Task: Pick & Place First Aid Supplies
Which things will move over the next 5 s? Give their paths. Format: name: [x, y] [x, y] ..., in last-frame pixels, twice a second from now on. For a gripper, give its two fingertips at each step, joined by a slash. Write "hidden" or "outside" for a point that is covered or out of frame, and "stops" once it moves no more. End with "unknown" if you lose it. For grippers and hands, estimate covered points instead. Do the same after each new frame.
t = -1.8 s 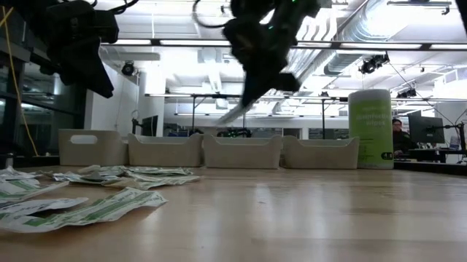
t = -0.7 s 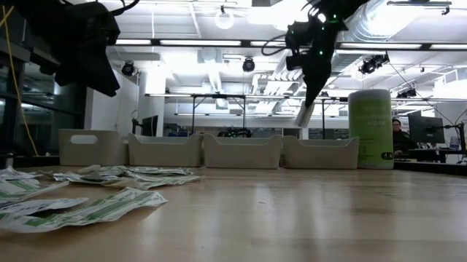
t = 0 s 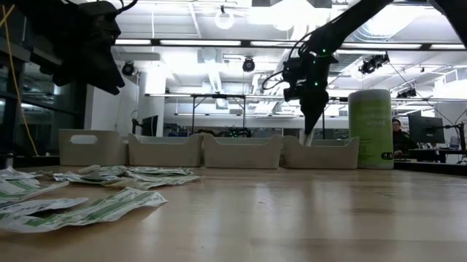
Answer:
green and white bandage packet: [102, 170] [102, 170] [102, 170] [102, 170] [102, 170] [102, 170] [102, 170] [104, 169] [106, 168] [135, 136] [182, 82]
green and white bandage packet: [159, 171] [159, 171] [159, 171] [159, 171] [159, 171] [159, 171] [159, 171] [160, 171] [161, 171] [168, 171] [179, 170]
robot's left gripper: [119, 92]/[124, 85] [124, 88]/[129, 81] [124, 89]/[129, 82] [122, 113]/[129, 108] [115, 140]/[117, 138] [107, 162]/[104, 164] [110, 165]/[107, 166] [111, 170]/[107, 171] [97, 182]/[96, 183] [120, 153]/[120, 152] [183, 79]/[183, 79]
robot's right gripper: [308, 134]/[308, 134] [313, 135]/[313, 134] [299, 131]/[301, 133] [293, 116]/[295, 118] [298, 72]/[300, 75] [305, 55]/[306, 59] [305, 53]/[305, 58] [305, 54]/[305, 58] [307, 54]/[307, 58] [307, 50]/[307, 56] [282, 27]/[282, 34]

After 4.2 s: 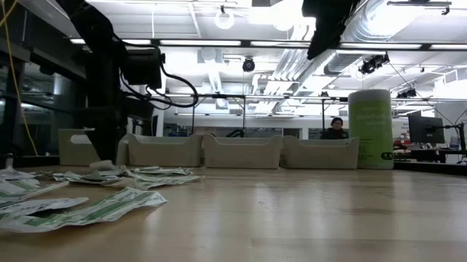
green and white bandage packet: [107, 168] [154, 115] [201, 61] [220, 31] [226, 13] [227, 9] [227, 9] [236, 27] [283, 77] [295, 112] [296, 130]
green and white bandage packet: [161, 171] [173, 170] [184, 170] stops
robot's left gripper: [95, 182]/[95, 182] [147, 122]/[147, 122] [197, 57]/[197, 56] [215, 20]/[215, 20] [217, 8]/[217, 8] [217, 8]/[217, 8] [217, 8]/[217, 8] [208, 13]/[214, 6] [183, 15]/[190, 8] [176, 28]/[184, 21] [173, 34]/[181, 27]
robot's right gripper: [308, 55]/[308, 59] [301, 44]/[301, 50] [270, 12]/[270, 19] [248, 1]/[250, 16] [230, 5]/[237, 17] [234, 12]/[236, 16] [235, 15]/[235, 16] [243, 29]/[243, 29] [290, 76]/[290, 76] [304, 109]/[304, 109] [308, 132]/[308, 132]

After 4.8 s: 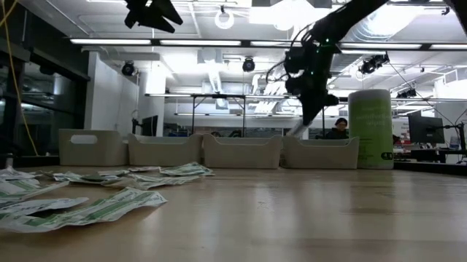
small flat packet: [142, 169] [142, 169] [142, 169] [142, 169] [142, 169] [142, 169] [144, 169] [139, 170] [143, 141] [173, 117] [214, 109]
robot's left gripper: [175, 32]/[182, 24] [170, 38]/[178, 31] [159, 71]/[167, 65] [134, 130]/[143, 124] [147, 137]/[146, 136] [155, 158]/[149, 159] [146, 181]/[140, 183] [135, 185]/[134, 185] [128, 148]/[128, 147] [200, 95]/[200, 95] [229, 98]/[229, 98]
robot's right gripper: [307, 123]/[307, 123] [306, 133]/[308, 134] [307, 126]/[313, 126] [302, 103]/[308, 105] [295, 95]/[300, 98] [294, 95]/[299, 98] [296, 96]/[301, 98] [295, 94]/[299, 98] [291, 89]/[294, 94] [286, 86]/[289, 92] [285, 86]/[288, 92]

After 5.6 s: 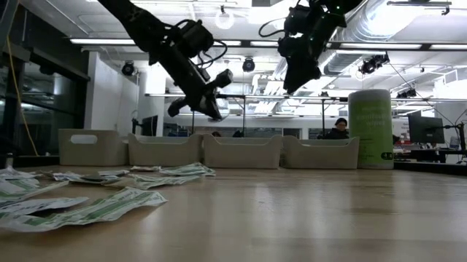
small flat packet: [216, 119] [218, 134] hidden hidden hidden hidden hidden hidden hidden hidden hidden
green and white bandage packet: [188, 170] [188, 170] [188, 170] [188, 170] [188, 170] [188, 170] [188, 170] [188, 170] [188, 171] [211, 125] [239, 68]
robot's left gripper: [220, 119]/[220, 119] [229, 132]/[229, 132] [224, 139]/[234, 135] [211, 127]/[222, 124] [195, 134]/[203, 129] [186, 152]/[194, 143] [188, 164]/[196, 154] [195, 170]/[204, 159] [198, 166]/[200, 164] [201, 134]/[201, 133] [237, 57]/[237, 57]
robot's right gripper: [285, 89]/[289, 93] [279, 85]/[282, 90] [277, 80]/[278, 86] [288, 82]/[289, 89] [299, 68]/[299, 74] [301, 68]/[301, 75] [301, 68]/[301, 76] [302, 69]/[302, 76] [302, 69]/[302, 77] [304, 73]/[305, 80] [302, 69]/[303, 78]

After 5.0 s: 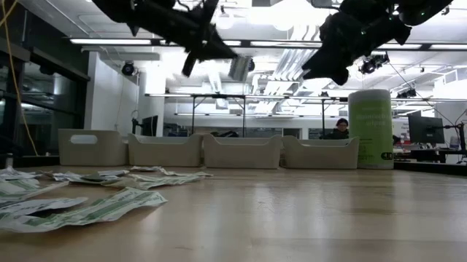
green and white bandage packet: [239, 68] [250, 42] [252, 36] [252, 35] [252, 35] [255, 50] [296, 102] [303, 126] [306, 140] hidden hidden
robot's left gripper: [237, 57]/[237, 57] [245, 30]/[245, 30] [246, 25]/[246, 25] [246, 22]/[246, 22] [246, 23]/[246, 23] [240, 34]/[244, 25] [209, 34]/[217, 24] [194, 54]/[203, 46] [174, 60]/[183, 52] [147, 97]/[155, 91] [134, 136]/[143, 131]
robot's right gripper: [302, 69]/[303, 78] [277, 39]/[278, 48] [262, 40]/[263, 50] [249, 42]/[250, 51] [250, 48]/[250, 48] [256, 63]/[256, 63] [300, 112]/[300, 112] [310, 133]/[310, 133] [308, 136]/[313, 138] [289, 112]/[297, 117] [274, 79]/[278, 86]

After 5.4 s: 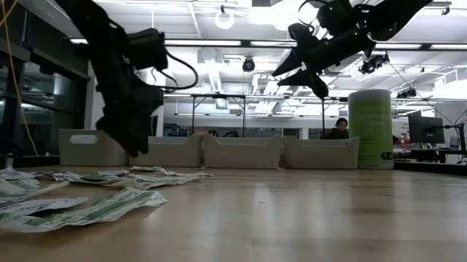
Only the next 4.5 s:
small white bandage packet: [146, 169] [144, 169] [142, 169] [144, 160] [146, 151] [167, 137] [200, 119] [233, 101] [229, 129] hidden
robot's left gripper: [136, 158]/[145, 154] [138, 162]/[144, 162] [125, 179]/[132, 179] [120, 183]/[124, 184] [123, 177]/[123, 177] [176, 116]/[176, 116] [222, 69]/[222, 69] [227, 104]/[227, 104] [222, 135]/[222, 135] [221, 139]/[225, 137]
robot's right gripper: [272, 76]/[276, 84] [272, 74]/[276, 83] [272, 74]/[276, 83] [272, 73]/[275, 82] [272, 72]/[275, 81] [270, 71]/[274, 80] [256, 49]/[259, 58] stops

